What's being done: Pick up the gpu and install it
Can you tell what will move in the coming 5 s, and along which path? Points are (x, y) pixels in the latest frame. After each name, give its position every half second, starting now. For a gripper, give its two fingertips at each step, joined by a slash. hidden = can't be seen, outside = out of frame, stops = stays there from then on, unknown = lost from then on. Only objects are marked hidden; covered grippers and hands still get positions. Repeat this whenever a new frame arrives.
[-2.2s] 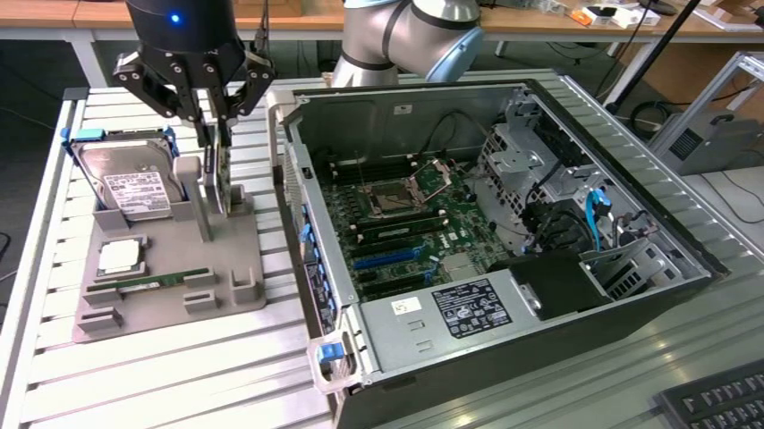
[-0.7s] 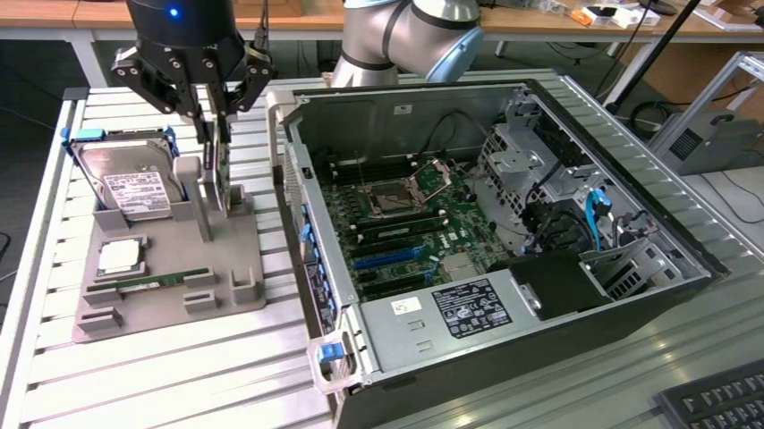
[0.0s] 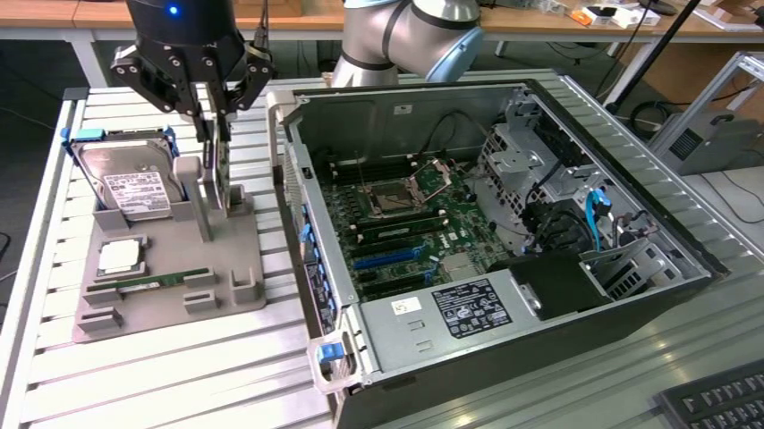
graphics card: (214, 157) (213, 156) (212, 154) (212, 153) (212, 152) (211, 150) (211, 148) (210, 144) (209, 135) (209, 128) (208, 123)
gripper: (222, 133)/(206, 133) (222, 132)/(206, 132) (222, 131)/(205, 131) (222, 129)/(205, 130) (221, 127)/(205, 128) (221, 126)/(204, 126) (221, 124)/(204, 124) (220, 121)/(203, 121) (218, 110)/(201, 111) (218, 106)/(200, 106) (217, 99)/(199, 100)

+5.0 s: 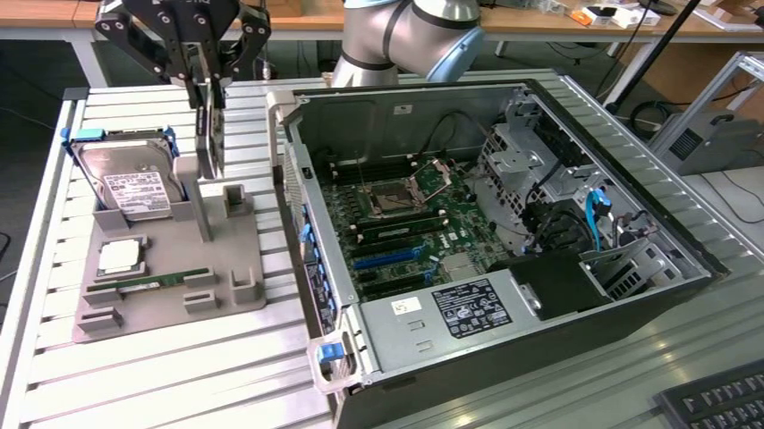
graphics card: (208, 123) (207, 121) (206, 119) (206, 117) (206, 114) (205, 112) (205, 109) stops
gripper: (217, 99)/(199, 100) (216, 97)/(198, 98) (216, 95)/(198, 96) (215, 93)/(198, 94) (215, 91)/(197, 92) (215, 89)/(197, 89) (214, 87)/(196, 87) (214, 85)/(196, 85) stops

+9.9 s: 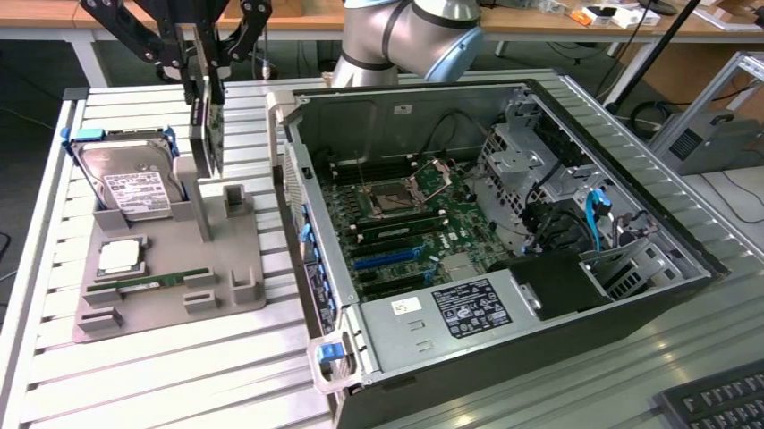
graphics card: (205, 118) (206, 119) (208, 121) (210, 123) (213, 125) (215, 126) (216, 128) (219, 129) stops
gripper: (215, 96)/(196, 96) (215, 97)/(196, 97) (218, 99)/(199, 99) (220, 100)/(201, 101) (222, 102)/(203, 102) (224, 103)/(205, 104) (226, 104)/(207, 105) (228, 106)/(209, 106) stops

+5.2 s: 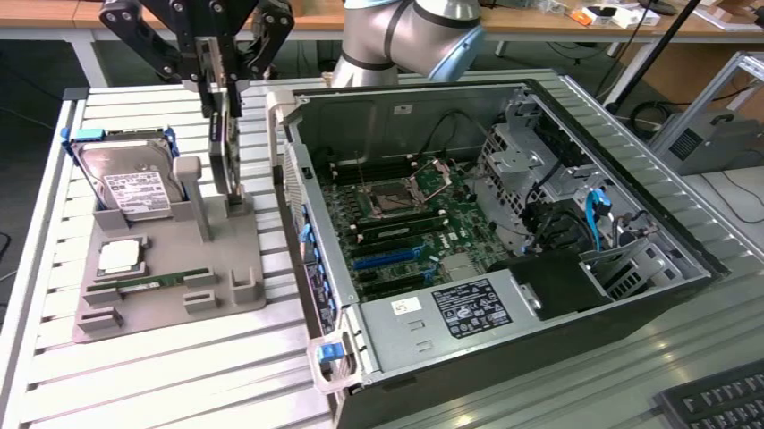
graphics card: (223, 132) (226, 132) (228, 132) (231, 132) (233, 132) (235, 132) (237, 132) (238, 132) stops
gripper: (232, 108)/(213, 109) (234, 109)/(215, 109) (237, 109)/(218, 109) (239, 109)/(220, 110) (241, 109)/(222, 110) (242, 109)/(223, 110) (245, 109)/(226, 110) (247, 110)/(228, 110) stops

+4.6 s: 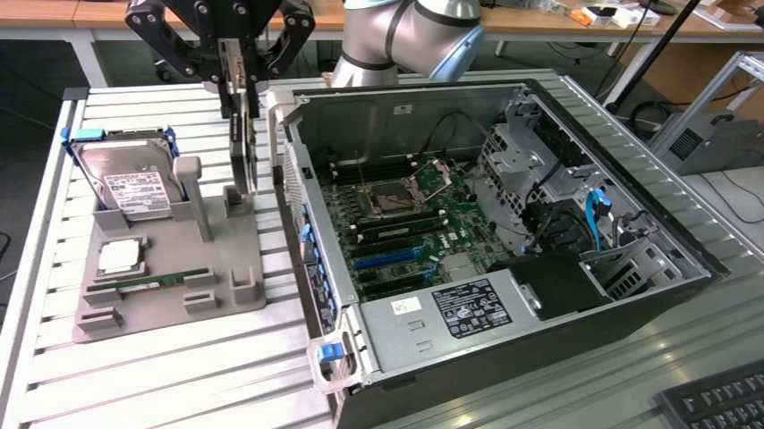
graphics card: (241, 132) (245, 132) (248, 131) (251, 131) (255, 131) (259, 130) (263, 130) (266, 129) (269, 129) stops
gripper: (250, 109)/(231, 110) (252, 109)/(233, 110) (256, 109)/(237, 110) (258, 109)/(240, 109) (262, 108)/(243, 109) (267, 108)/(249, 109) (270, 108)/(252, 108) (273, 108)/(255, 108) stops

